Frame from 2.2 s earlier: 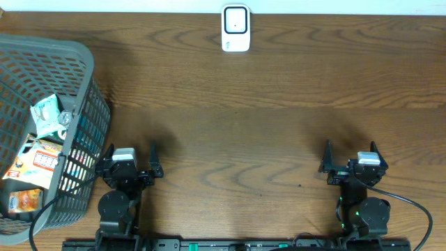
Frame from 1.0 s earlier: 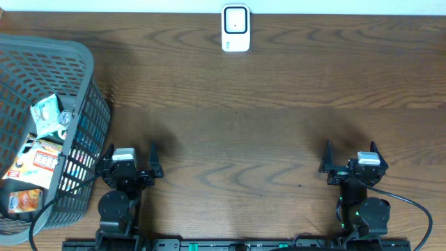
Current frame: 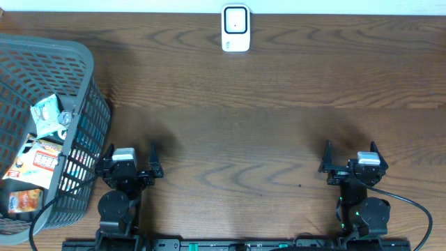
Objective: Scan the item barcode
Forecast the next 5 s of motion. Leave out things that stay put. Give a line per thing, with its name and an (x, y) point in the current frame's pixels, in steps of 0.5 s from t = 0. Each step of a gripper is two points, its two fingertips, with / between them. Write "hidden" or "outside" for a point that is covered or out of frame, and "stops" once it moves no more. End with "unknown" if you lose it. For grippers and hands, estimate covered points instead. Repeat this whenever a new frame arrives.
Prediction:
robot's left gripper: (113, 145)/(151, 142) (125, 144)/(160, 143) (132, 144)/(165, 143) (140, 141)/(172, 145) (137, 125)/(172, 136) (158, 99)/(190, 105) (75, 81)/(105, 55) (11, 164)/(18, 120) (39, 186)/(47, 150) (50, 195)/(59, 162) (54, 174)/(54, 173)

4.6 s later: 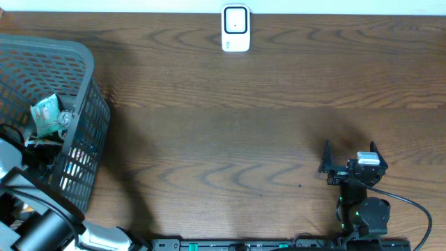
yellow snack bag: (38, 161) (37, 161) (31, 153) (39, 166) (44, 165) (46, 152) (60, 139) (124, 130) (189, 121) (233, 116) (247, 117)
robot's left gripper: (52, 190)/(60, 162) (48, 175)/(49, 173) (1, 159)/(1, 158) (9, 175)/(11, 145) (42, 196)/(46, 161) (58, 171)/(58, 169) (14, 138)/(14, 135) (70, 77)/(71, 75) (201, 94)/(203, 93) (239, 118)/(241, 117) (228, 110)/(256, 92)

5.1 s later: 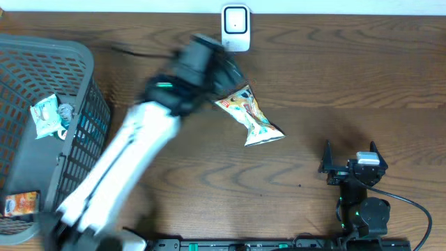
blue mouthwash bottle: (77, 121) (77, 121) (77, 121) (77, 121) (77, 120) (74, 115) (66, 96) (103, 78) (178, 91) (199, 127) (200, 131)
light teal wipes pack: (47, 116) hidden (47, 116) hidden hidden (42, 125) (42, 125) (42, 125) hidden (42, 125) (42, 125)
robot's left gripper: (205, 89)/(235, 68) (45, 87)/(61, 44) (52, 144)/(44, 105) (78, 143)/(72, 110) (76, 126)/(75, 115) (76, 129)/(76, 117) (52, 117)/(50, 102) (76, 85)/(74, 70) (176, 93)/(184, 82) (187, 119)/(197, 112) (189, 124)/(199, 117)

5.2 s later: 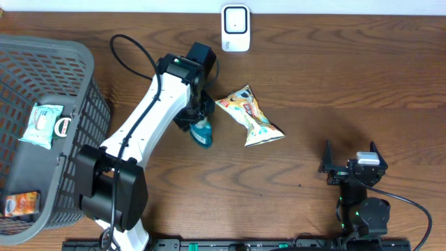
robot's left gripper: (187, 126)/(203, 115) (178, 108)/(208, 85) (104, 80)/(131, 43) (29, 136)/(41, 88) (33, 150)/(42, 112) (47, 143)/(61, 112) (59, 146)/(72, 117) (65, 141)/(72, 125) (57, 135)/(64, 116) (67, 116)/(79, 92) (175, 121)/(198, 111)

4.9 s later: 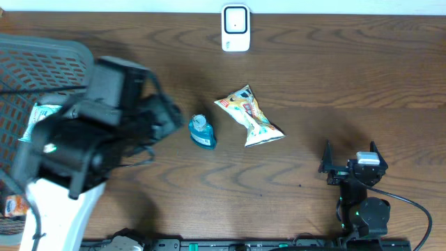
yellow snack bag: (249, 117) (249, 117) (249, 118) (229, 119) stops
robot's left gripper: (152, 125)/(174, 111) (247, 102)/(270, 98) (261, 115)/(280, 114) (257, 114)/(277, 114) (261, 120)/(285, 123) (229, 48)/(271, 52) (23, 74)/(51, 36) (21, 122)/(35, 88) (32, 144)/(40, 112) (36, 156)/(41, 125) (45, 140)/(45, 139)

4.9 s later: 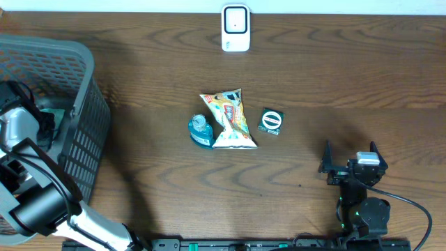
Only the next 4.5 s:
light teal wipes pack: (44, 128) (29, 96) (71, 52) (205, 77) (312, 100) (313, 115) (314, 123) stops
robot's left gripper: (43, 140)/(44, 137) (21, 120)/(21, 119) (70, 68)/(70, 67) (269, 63)/(270, 62) (298, 109)/(300, 108) (265, 67)/(301, 62) (75, 80)/(104, 47) (38, 156)/(50, 118) (32, 191)/(35, 159) (20, 209)/(22, 184)

